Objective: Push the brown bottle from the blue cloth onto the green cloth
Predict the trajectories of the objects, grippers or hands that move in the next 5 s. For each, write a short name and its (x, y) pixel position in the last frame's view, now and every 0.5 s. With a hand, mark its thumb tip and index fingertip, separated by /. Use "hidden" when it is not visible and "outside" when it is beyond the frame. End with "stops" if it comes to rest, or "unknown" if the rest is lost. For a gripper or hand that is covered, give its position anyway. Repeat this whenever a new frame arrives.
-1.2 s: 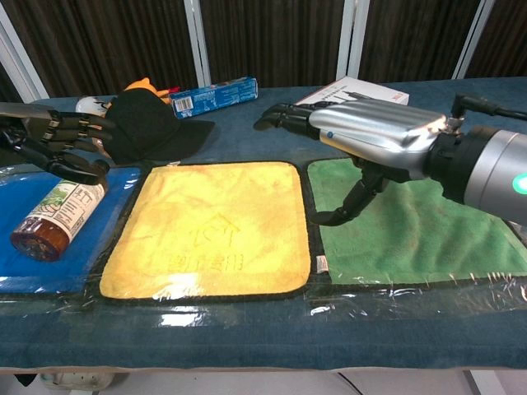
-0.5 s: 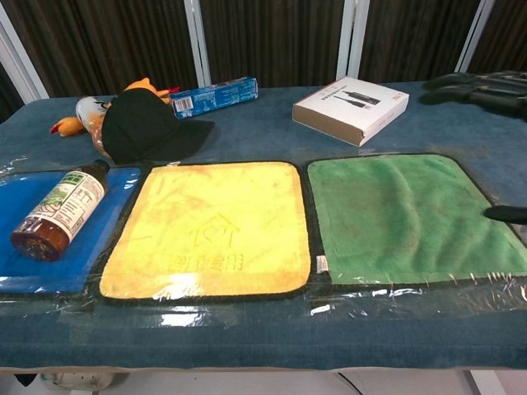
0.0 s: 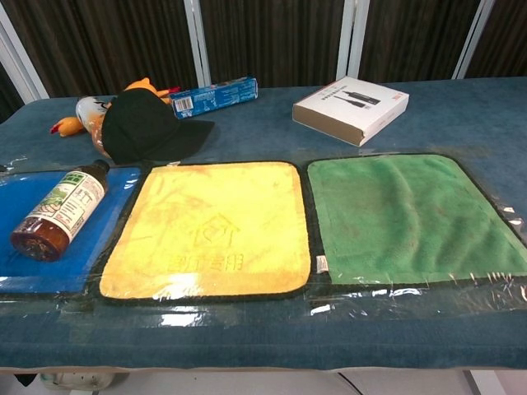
brown bottle: (63, 210) (63, 210) (63, 210) (66, 210) (81, 210) (103, 209) (129, 208) (154, 206) (178, 205) (205, 205) (231, 204)
left robot hand: outside (37, 170)/(44, 157) (36, 166)/(41, 162) (41, 181)/(40, 177) (57, 181)/(53, 179) (82, 176)/(77, 177) (106, 175)/(101, 177) (129, 172)/(125, 175) (154, 172)/(150, 174) (183, 169)/(177, 173) (210, 166)/(203, 172)

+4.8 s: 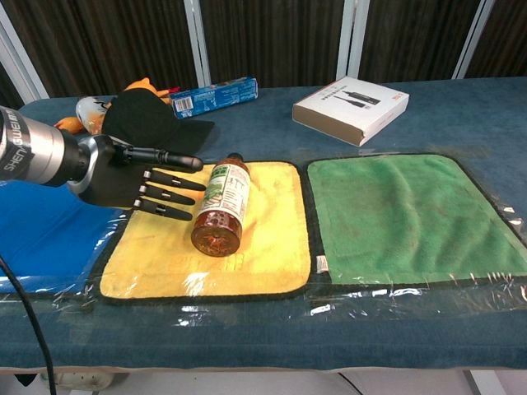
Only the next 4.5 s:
brown bottle: (223, 204) (243, 204) (265, 204) (284, 204) (302, 204) (322, 204) (357, 205) (384, 205) (391, 206) (389, 206)
left robot hand: (202, 165)/(195, 170) (223, 169)/(215, 174) (247, 166)/(236, 173) (268, 164)/(253, 171) (286, 169)/(269, 174) (309, 178)/(289, 183) (349, 187)/(324, 190) (385, 193)/(356, 196) (389, 169)/(366, 177) (247, 141)/(250, 92)

